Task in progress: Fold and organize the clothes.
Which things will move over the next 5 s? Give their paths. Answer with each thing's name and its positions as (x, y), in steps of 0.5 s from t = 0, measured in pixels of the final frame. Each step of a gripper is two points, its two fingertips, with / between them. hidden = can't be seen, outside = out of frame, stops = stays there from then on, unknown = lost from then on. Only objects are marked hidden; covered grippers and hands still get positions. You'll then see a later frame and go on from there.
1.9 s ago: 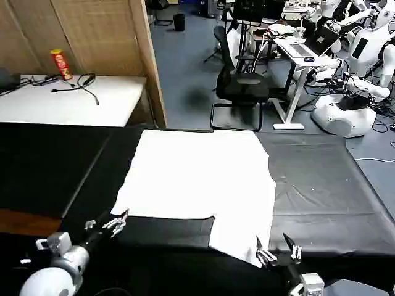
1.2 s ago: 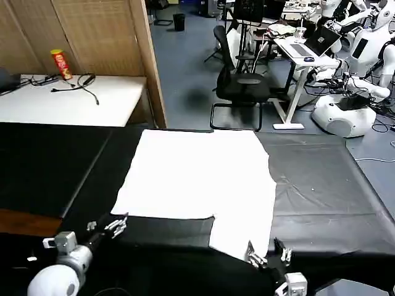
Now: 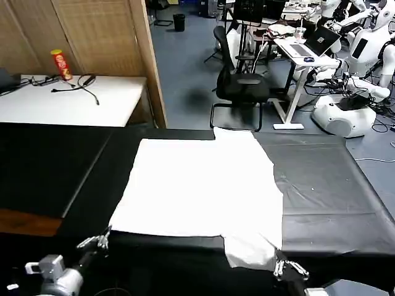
white T-shirt: (208, 194) (208, 183) (207, 175) (206, 169) (206, 169) (205, 170) (204, 175) (203, 185) (202, 193) stops
robot's left gripper: (114, 225)/(114, 225) (112, 194)/(112, 194) (120, 182)/(120, 182) (114, 178)/(134, 176) (117, 192)/(136, 191) (126, 197)/(126, 197) (122, 200)/(122, 200) (114, 211)/(114, 211) (93, 227)/(116, 231) (94, 179)/(116, 179) (123, 149)/(140, 148)
robot's right gripper: (274, 235)/(275, 235) (273, 197)/(274, 197) (271, 172)/(271, 172) (254, 174)/(273, 171) (262, 195)/(281, 191) (270, 199)/(273, 198) (277, 202)/(278, 202) (282, 222)/(284, 222) (273, 221)/(296, 216) (269, 160)/(290, 157) (251, 143)/(268, 141)

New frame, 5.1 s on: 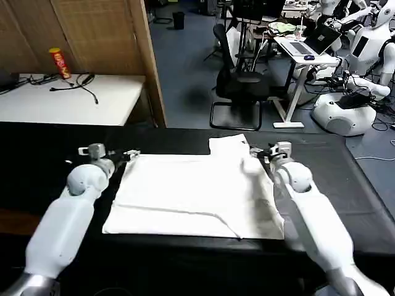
white T-shirt: (201, 194) (201, 194) (201, 194) (201, 192) (197, 194) (195, 204) (195, 208) (195, 208) (195, 208) (195, 208) (197, 201)
robot's left gripper: (126, 149)/(143, 148) (133, 153)/(143, 152) (139, 154)/(140, 154) (136, 150)/(136, 150) (126, 155)/(126, 155) (119, 176)/(119, 176) (106, 199)/(127, 203) (109, 193)/(129, 196) (115, 182)/(133, 180) (126, 184)/(127, 183) (127, 178)/(127, 178)
robot's right gripper: (248, 144)/(265, 142) (243, 145)/(259, 143) (247, 148)/(248, 147) (251, 138)/(251, 137) (259, 146)/(259, 146) (263, 175)/(264, 175) (254, 203)/(273, 195) (262, 180)/(282, 175) (259, 174)/(277, 173) (260, 177)/(266, 176) (269, 171)/(271, 171)

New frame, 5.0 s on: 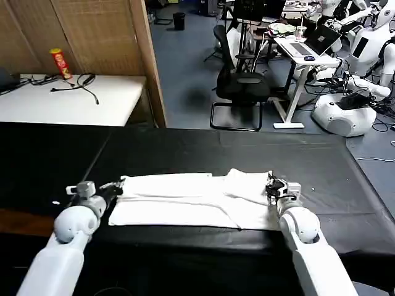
white T-shirt: (197, 201) (199, 200) (199, 200) (200, 200) (174, 198) (163, 198) (179, 198) (190, 199) (193, 199) stops
robot's left gripper: (127, 178)/(127, 178) (120, 173)/(138, 171) (117, 187)/(136, 186) (131, 195)/(131, 195) (114, 189)/(114, 189) (100, 185)/(100, 185) (171, 182)/(171, 182) (214, 191)/(214, 191) (216, 189)/(236, 192) (190, 168)/(208, 167) (167, 174)/(186, 175)
robot's right gripper: (269, 171)/(271, 171) (266, 171)/(285, 171) (265, 171)/(286, 170) (265, 168)/(287, 166) (270, 167)/(293, 165) (269, 170)/(291, 168) (275, 174)/(298, 173) (276, 176)/(299, 174) (267, 177)/(289, 174) (239, 187)/(259, 180) (224, 190)/(243, 188)

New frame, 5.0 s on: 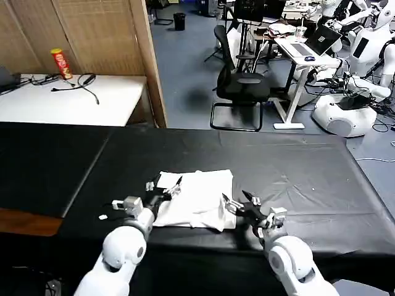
white T-shirt: (194, 200) (194, 200) (197, 197) (197, 197) (198, 197) (199, 198) (200, 199) (201, 199) (198, 199) (192, 197) (138, 187)
robot's left gripper: (167, 174)/(186, 175) (160, 181)/(180, 182) (156, 186)/(175, 186) (155, 189)/(175, 189) (153, 188)/(173, 188) (151, 189)/(170, 189) (150, 189)/(170, 188) (152, 190)/(171, 188) (163, 194)/(166, 193) (166, 193)/(166, 193) (123, 178)/(123, 178)
robot's right gripper: (224, 190)/(243, 188) (225, 183)/(231, 183) (222, 177)/(239, 176) (231, 187)/(250, 181) (225, 221)/(242, 212) (223, 220)/(233, 214) (233, 219)/(233, 218) (229, 222)/(250, 213) (231, 209)/(254, 200) (234, 205)/(257, 197) (239, 201)/(261, 195)

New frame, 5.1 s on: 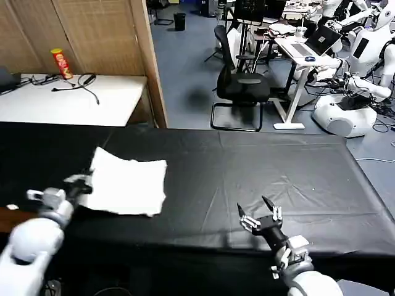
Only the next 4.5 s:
white T-shirt: (124, 184) (117, 172) (160, 185) (183, 192) (183, 192) (188, 191) (202, 189) stops
robot's left gripper: (109, 173)/(109, 173) (108, 149)/(108, 149) (179, 170)/(198, 173) (197, 170)/(217, 174) (180, 168)/(201, 173) (169, 165)/(190, 170) (161, 168)/(182, 172) (157, 176)/(178, 179) (148, 197)/(170, 200) (129, 220)/(152, 222)
robot's right gripper: (239, 201)/(261, 194) (243, 200)/(265, 194) (247, 202)/(269, 197) (230, 203)/(250, 200) (221, 194)/(233, 194) (223, 194)/(224, 194) (233, 186)/(251, 185) (252, 181)/(273, 176) (270, 194)/(296, 189) (274, 214)/(302, 210)

